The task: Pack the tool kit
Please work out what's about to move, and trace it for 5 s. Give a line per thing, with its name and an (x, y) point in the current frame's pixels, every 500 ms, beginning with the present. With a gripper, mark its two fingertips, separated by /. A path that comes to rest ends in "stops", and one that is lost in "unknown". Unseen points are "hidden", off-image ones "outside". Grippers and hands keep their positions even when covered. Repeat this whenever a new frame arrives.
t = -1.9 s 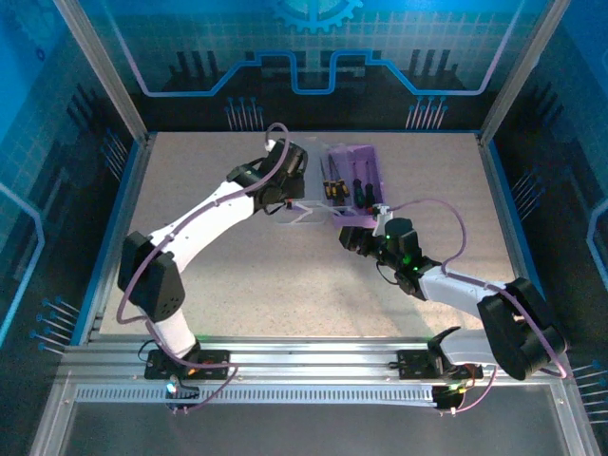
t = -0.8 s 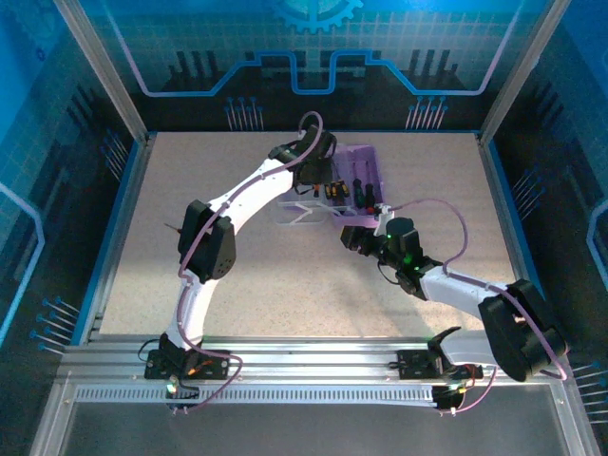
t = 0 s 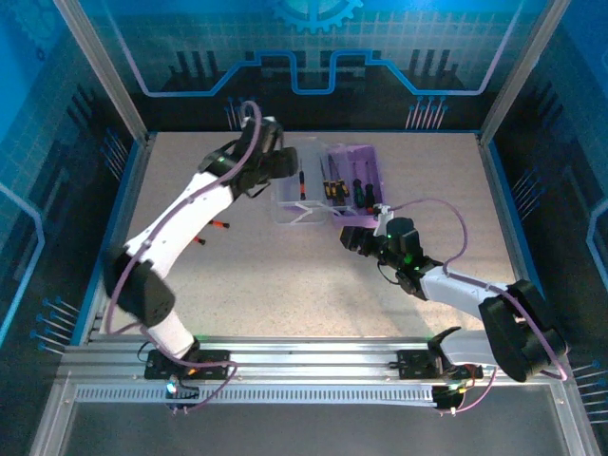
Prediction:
small orange and black screwdriver: (186, 234) (186, 234) (186, 234) (186, 234) (186, 234) (185, 235) (184, 235) (192, 230) (209, 215) (257, 178) (293, 171)
robot's left gripper: (263, 162)/(289, 160) (195, 226)/(215, 213) (182, 236)/(198, 218) (182, 237)/(195, 221) (182, 239)/(192, 226) (183, 241)/(190, 232) (184, 241)/(187, 238) (186, 241)/(188, 238) (204, 220)/(208, 218) (258, 175)/(262, 174) (294, 167)/(299, 167)
robot's right gripper: (343, 229)/(358, 230) (339, 230)/(353, 232) (327, 235)/(342, 234) (328, 235)/(342, 234) (329, 234)/(343, 234) (329, 234)/(342, 234) (328, 235)/(341, 235) (319, 238)/(331, 236) (318, 238)/(330, 236) (323, 232)/(336, 231) (325, 231)/(339, 230)

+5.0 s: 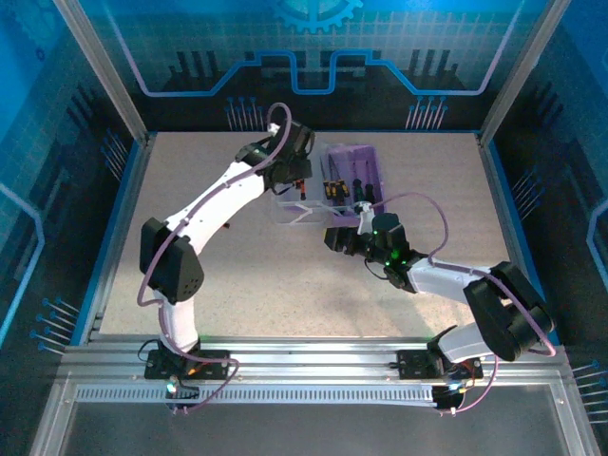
small orange and black screwdriver: (293, 171) (311, 169) (311, 172) (311, 174) (310, 177) stops
robot's left gripper: (293, 168)/(298, 167) (310, 167)/(315, 166) (312, 168)/(316, 168) (313, 171)/(317, 171) (308, 175)/(314, 174) (306, 178)/(312, 178) (306, 182)/(312, 182) (244, 188)/(264, 181) (210, 209)/(227, 195) (202, 216)/(216, 202) (205, 229)/(214, 217)

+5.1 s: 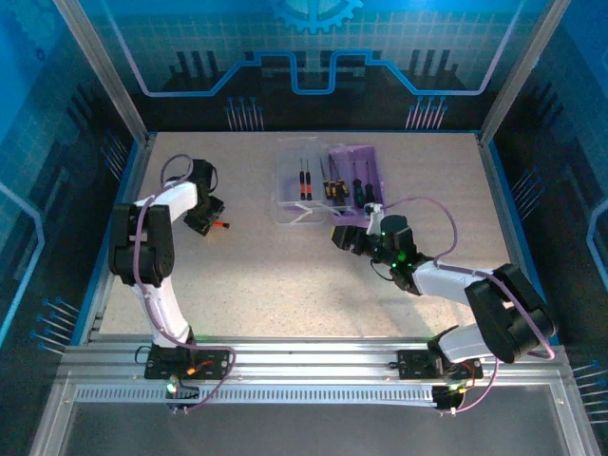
small orange and black screwdriver: (209, 221) (208, 224) (231, 203) (254, 181) (277, 160) (305, 171) (317, 177) (314, 178) stops
robot's left gripper: (205, 229)/(214, 217) (205, 231)/(210, 224) (205, 230)/(207, 227) (220, 200)/(223, 197) (274, 158)/(278, 157) (319, 169)/(324, 169) (319, 176)/(324, 176) (309, 177)/(315, 177) (307, 180)/(316, 179) (250, 200)/(276, 190) (264, 212)/(274, 206)
robot's right gripper: (333, 229)/(347, 231) (334, 229)/(347, 231) (334, 229)/(347, 231) (334, 230)/(348, 232) (335, 231)/(349, 233) (336, 231)/(349, 233) (336, 230)/(350, 232) (336, 230)/(350, 232) (336, 230)/(350, 232) (350, 221)/(370, 223) (381, 206)/(397, 213)

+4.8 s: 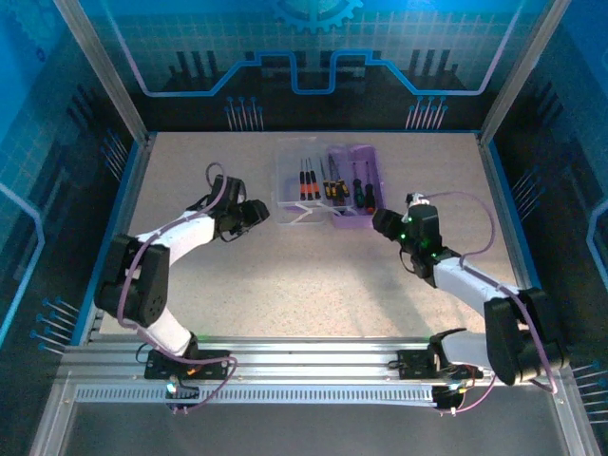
small orange and black screwdriver: (302, 180) (302, 180) (298, 196) (293, 216) (284, 224) (282, 224) (286, 222) (287, 224) (286, 226) (297, 226) (307, 228)
small orange and black screwdriver: (308, 180) (308, 180) (304, 196) (299, 216) (291, 224) (288, 224) (292, 222) (293, 224) (294, 226) (305, 226) (313, 228)
small orange and black screwdriver: (313, 180) (313, 180) (309, 195) (305, 214) (296, 222) (294, 223) (298, 222) (299, 223) (301, 226) (311, 226) (320, 228)
purple toolbox with clear lid and trays: (329, 183) (329, 183) (324, 199) (318, 218) (308, 228) (299, 228) (295, 228) (295, 229) (295, 231) (297, 231) (302, 232)
robot's left gripper: (252, 221)/(265, 214) (274, 212)/(279, 210) (274, 213)/(276, 212) (262, 245)/(264, 245) (245, 254)/(247, 253) (235, 248)/(237, 248) (234, 240)/(236, 240) (234, 248)/(236, 248) (236, 239)/(237, 239) (246, 234)/(254, 236) (269, 226)/(280, 229)
robot's right gripper: (379, 213)/(395, 218) (386, 207)/(399, 212) (389, 212)/(402, 217) (384, 218)/(395, 222) (376, 238)/(383, 240) (360, 243)/(366, 244) (352, 245)/(358, 247) stops

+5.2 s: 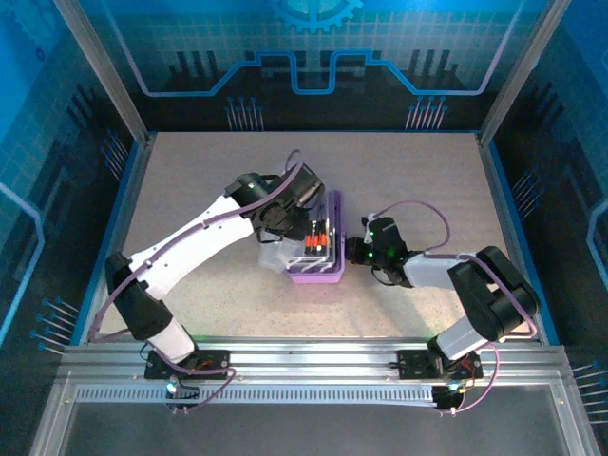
small orange and black screwdriver: (310, 230) (311, 234) (313, 235) (313, 234) (313, 234) (311, 234) (304, 233) (292, 232) (286, 231) stops
small orange and black screwdriver: (316, 230) (319, 234) (320, 235) (320, 234) (319, 234) (318, 234) (310, 233) (298, 232) (293, 230) stops
small orange and black screwdriver: (323, 230) (326, 234) (328, 235) (326, 234) (326, 234) (325, 234) (317, 233) (305, 231) (300, 229) stops
purple toolbox with clear lid and trays: (304, 233) (306, 235) (309, 235) (307, 235) (307, 235) (306, 235) (300, 234) (290, 233) (285, 230) stops
robot's left gripper: (288, 225)/(299, 229) (314, 230)/(326, 234) (301, 212)/(321, 219) (269, 186)/(307, 193) (283, 214)/(317, 220) (279, 223)/(310, 227) (270, 223)/(295, 225) (260, 223)/(283, 223) stops
robot's right gripper: (345, 246)/(351, 247) (342, 246)/(347, 247) (342, 244)/(349, 245) (343, 236)/(357, 238) (346, 234)/(363, 237) (348, 235)/(365, 238) (341, 232)/(359, 234) (321, 233)/(333, 238) (316, 227)/(322, 236) (320, 223)/(324, 232) (324, 215)/(326, 221)

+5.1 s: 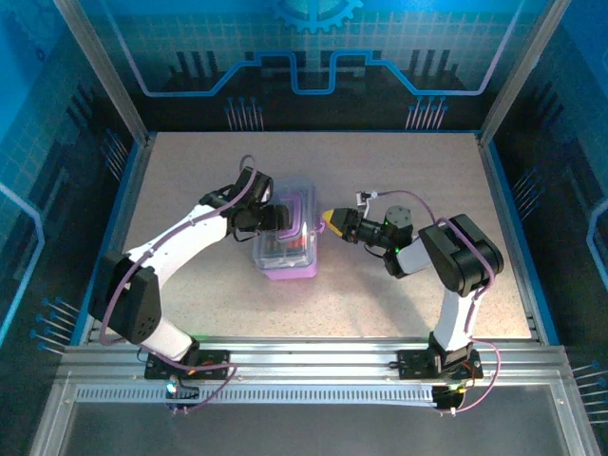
robot's right gripper: (324, 215)/(326, 220) (325, 219)/(326, 222) (326, 221)/(328, 225) (325, 222)/(329, 228) (325, 223)/(328, 228) (326, 227)/(330, 233) (326, 227)/(329, 231) (331, 227)/(335, 231) (339, 223)/(343, 228) (341, 228)/(345, 233) (342, 229)/(346, 234)

